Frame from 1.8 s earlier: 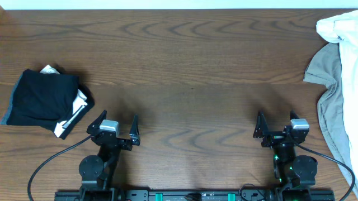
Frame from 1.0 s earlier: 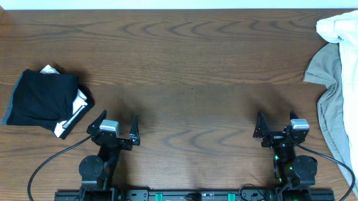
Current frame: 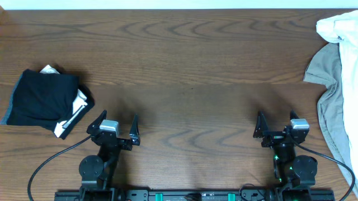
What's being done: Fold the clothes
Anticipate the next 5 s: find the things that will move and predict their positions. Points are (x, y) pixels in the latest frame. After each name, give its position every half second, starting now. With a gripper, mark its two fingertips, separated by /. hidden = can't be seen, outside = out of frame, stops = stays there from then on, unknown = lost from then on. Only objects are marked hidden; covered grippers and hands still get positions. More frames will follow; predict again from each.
robot's left gripper: (108, 111)/(137, 115) (108, 111)/(137, 115) (108, 111)/(137, 115) (108, 111)/(137, 115) (108, 111)/(137, 115) (106, 110)/(135, 113) (101, 109)/(132, 109) (104, 113)/(134, 114) stops
robot's right gripper: (260, 112)/(290, 112) (260, 112)/(290, 112) (260, 112)/(290, 112) (260, 112)/(290, 112) (260, 112)/(290, 111) (260, 112)/(289, 112) (279, 109)/(312, 115) (289, 95)/(324, 105) (346, 123)/outside (350, 144)/outside (348, 136)/outside

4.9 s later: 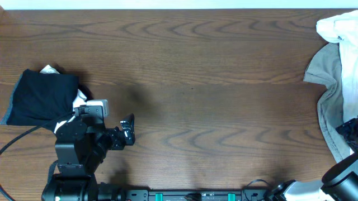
white Puma t-shirt: (350, 78) (350, 78) (350, 78) (350, 78) (323, 74) (299, 77) (276, 80) (271, 82) (270, 83) (269, 84) (259, 77)
grey garment: (336, 100) (336, 100) (336, 100) (336, 100) (330, 102) (327, 114) (325, 127) (321, 130) (318, 132) (314, 133) (304, 130)
robot's left gripper: (104, 114)/(134, 115) (104, 114)/(134, 115) (104, 114)/(134, 115) (104, 114)/(134, 115) (104, 114)/(134, 115) (104, 115)/(134, 115) (104, 116)/(134, 116) (107, 107)/(136, 106) (168, 102)/(191, 108) (189, 98)/(209, 107) (197, 83)/(197, 83)
robot's right gripper: (350, 136)/outside (347, 138)/outside (357, 146)/(357, 146) (354, 110)/(354, 110) (280, 85)/(280, 85) (225, 80)/(225, 80) (198, 87)/(203, 85) (262, 75)/(282, 76) (292, 104)/(313, 113) (288, 107)/(308, 115) (287, 107)/(308, 116)

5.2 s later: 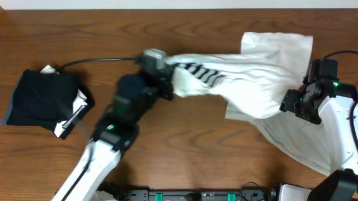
white Puma t-shirt: (254, 74) (230, 82) (229, 82) (233, 87) (236, 91) (243, 95) (252, 98) (260, 102) (251, 101) (242, 100) (241, 99)
grey garment: (299, 128) (294, 127) (294, 127) (303, 125) (312, 124) (321, 123) (328, 123) (336, 123) (336, 123) (339, 125) (337, 118)
robot's left gripper: (170, 61)/(170, 61) (146, 88)/(147, 88) (142, 94)/(143, 94) (142, 94)/(144, 94) (142, 94)/(144, 94) (141, 94)/(144, 94) (145, 96)/(151, 96) (159, 113)/(176, 115) (170, 117)/(170, 117) (148, 96)/(149, 96) (153, 100)/(159, 100)
robot's right gripper: (284, 106)/(305, 115) (276, 106)/(286, 109) (258, 114)/(276, 120) (273, 116)/(274, 116) (280, 113)/(280, 113) (354, 107)/(354, 107) outside outside outside outside outside

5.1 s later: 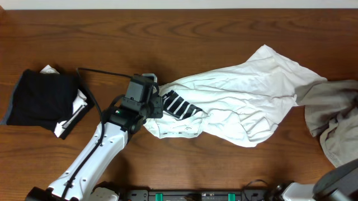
grey garment: (337, 116) (336, 115) (335, 116) (340, 116) (341, 117) (342, 118) (343, 118) (349, 121) stops
robot's left gripper: (153, 101)/(160, 101) (152, 103)/(159, 104) (152, 103)/(159, 104) (150, 103)/(161, 104) (150, 105)/(160, 105) (150, 105)/(160, 105) (150, 105)/(160, 105) (151, 101)/(162, 102) (148, 105)/(165, 105) (153, 108)/(178, 110) (194, 113)/(217, 122)
robot's right gripper: outside (314, 94)/(314, 94) (317, 99)/(319, 100) (354, 104)/(357, 108) (319, 88)/(322, 90) (315, 92)/(318, 94) (333, 100)/(336, 102) (357, 105)/outside (349, 79)/(357, 87) (313, 84)/(323, 92) (302, 89)/(313, 95)

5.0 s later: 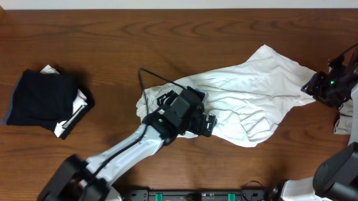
white Puma t-shirt: (239, 99) (235, 101) (231, 102) (229, 103) (229, 103) (229, 103) (229, 103) (229, 103) (227, 101) (224, 100) (224, 99)
robot's left gripper: (194, 113)/(217, 122) (199, 129)/(199, 129) (147, 130)/(151, 130) (152, 126)/(167, 126) (181, 127)/(195, 126) (184, 130)/(197, 127) (184, 131)/(196, 128) (189, 130)/(190, 130) (156, 123)/(157, 123) (145, 124)/(146, 124) (145, 124)/(146, 124)
robot's right gripper: (302, 89)/(313, 95) (302, 89)/(313, 95) (301, 92)/(312, 98) (301, 92)/(312, 98) (301, 92)/(312, 98) (301, 91)/(312, 98) (301, 92)/(312, 98) (301, 91)/(312, 98) (299, 92)/(310, 99) (301, 102)/(312, 110) (302, 105)/(311, 112)

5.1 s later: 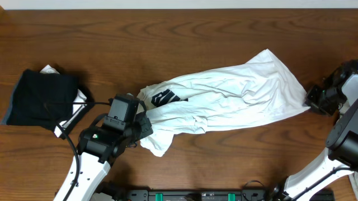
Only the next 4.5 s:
white Puma t-shirt: (224, 99) (223, 99) (220, 104) (218, 103) (215, 79) (215, 45) (219, 30) (215, 77) (216, 84) (214, 85)
robot's left gripper: (145, 124)/(146, 124) (146, 120)/(146, 120) (139, 88)/(139, 88) (104, 88)/(105, 88) (132, 49)/(132, 49) outside (117, 45)/(118, 45) (135, 104)/(136, 104) (142, 133)/(142, 133) (132, 137)/(132, 137)
robot's right gripper: (305, 105)/(310, 109) (307, 103)/(307, 103) (342, 88)/(342, 88) outside (337, 68)/(337, 68) (355, 1)/(355, 1) (344, 55)/(344, 55) (316, 114)/(316, 114) (312, 130)/(312, 130) (311, 132)/(311, 132)

